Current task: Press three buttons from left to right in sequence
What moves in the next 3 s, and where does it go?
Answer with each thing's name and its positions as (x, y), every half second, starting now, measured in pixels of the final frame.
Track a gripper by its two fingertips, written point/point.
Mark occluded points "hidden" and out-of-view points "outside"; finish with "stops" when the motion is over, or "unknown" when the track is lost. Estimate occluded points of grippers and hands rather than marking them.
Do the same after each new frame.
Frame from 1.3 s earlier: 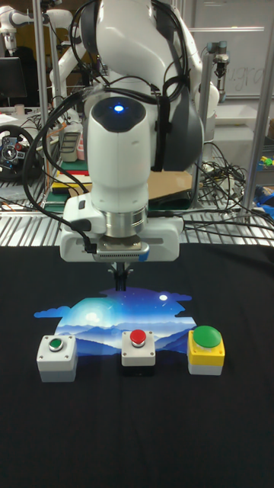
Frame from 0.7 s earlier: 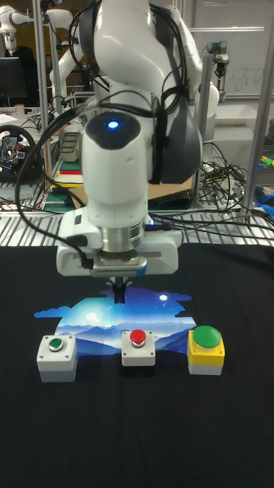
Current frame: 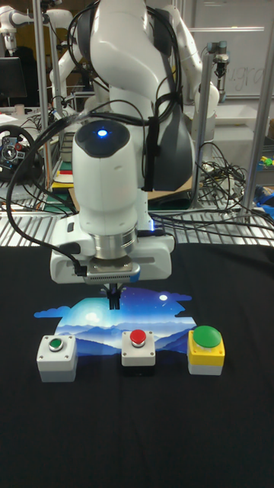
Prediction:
robot gripper: (112, 309)/(117, 308) (109, 299)/(114, 299) (105, 289)/(110, 289) (98, 269)/(104, 269) (91, 247)/(96, 247) (88, 243)/(94, 243) (86, 239)/(91, 239)

